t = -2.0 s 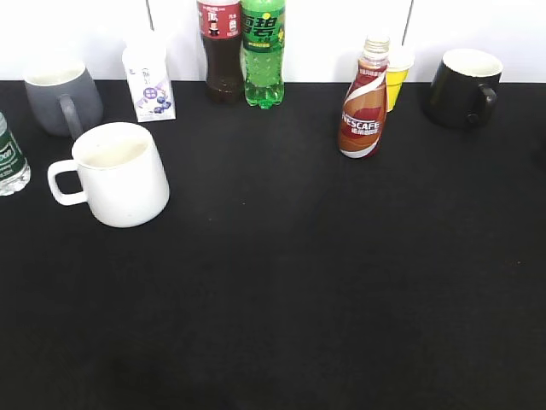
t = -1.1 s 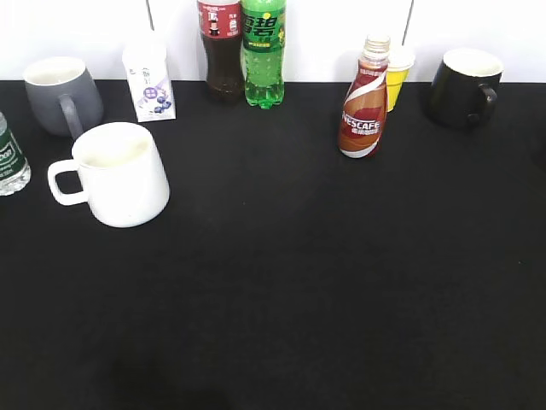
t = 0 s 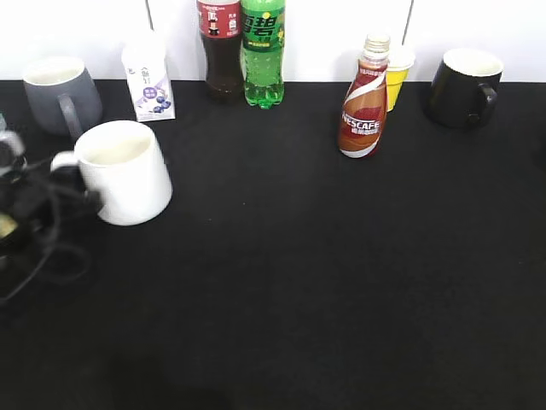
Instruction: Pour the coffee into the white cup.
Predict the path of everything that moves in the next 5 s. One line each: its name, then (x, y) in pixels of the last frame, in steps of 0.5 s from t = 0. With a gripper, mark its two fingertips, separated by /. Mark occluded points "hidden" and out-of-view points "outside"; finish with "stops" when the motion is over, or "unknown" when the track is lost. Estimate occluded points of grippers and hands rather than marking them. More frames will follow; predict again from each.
white mug: (120, 173) (167, 190) (204, 171) (204, 171) (204, 171) (207, 174) (249, 168) (323, 119) (331, 97) (334, 102) (336, 116)
Nescafe coffee bottle: (364, 102) (364, 102) (364, 102) (364, 102) (365, 100) (365, 91) (373, 51) (403, 5) (416, 8) (415, 11) (415, 16)
robot's left gripper: (59, 170)/(84, 168) (131, 160)/(134, 161) (180, 132)/(183, 133) (180, 132)/(183, 133) (180, 131)/(183, 133) (180, 131)/(183, 133) (236, 125)/(239, 127) (302, 73)/(305, 75) (303, 52)/(306, 54) (305, 58)/(309, 59) (312, 69)/(315, 71)
robot's right gripper: outside outside outside (506, 133)/outside (365, 129)/(400, 116) (340, 116)/(365, 105) (345, 53)/(369, 24) (374, 24)/outside (385, 28)/outside (388, 28)/outside (393, 28)/outside

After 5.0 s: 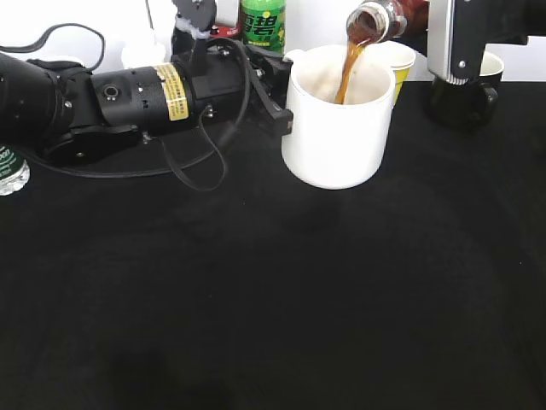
white mug: (336, 116) (334, 120) (334, 122) (333, 117) (192, 146) (171, 148) (159, 149) stops
Nescafe coffee bottle: (415, 15) (415, 17) (414, 20) (394, 2) (375, 2) (381, 2) (391, 16) (408, 54) (424, 97) (438, 117) (438, 120)
robot's left gripper: (312, 69)/(315, 71) (310, 73)/(313, 75) (309, 75)/(313, 77) (312, 69)/(315, 71) (169, 105)/(172, 106) (120, 132)/(123, 133) (106, 145)/(124, 146) (78, 141)/(98, 143) (83, 124)/(103, 128) (89, 125)/(109, 130) (89, 125)/(109, 130)
robot's right gripper: (393, 28)/outside (394, 28)/outside (395, 27)/outside (362, 22)/outside (349, 1)/outside (350, 1)/outside outside (400, 91)/(434, 75) (400, 144)/(433, 132) (410, 138)/(445, 129) (406, 150)/(447, 143)

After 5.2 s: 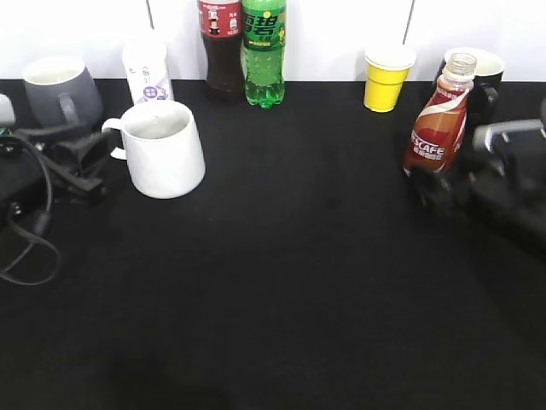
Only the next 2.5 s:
robot's left gripper: (88, 137)/(108, 142) outside/(8, 184) outside stops
robot's right gripper: (419, 172)/(462, 166) (462, 130)/(517, 124) outside outside stops

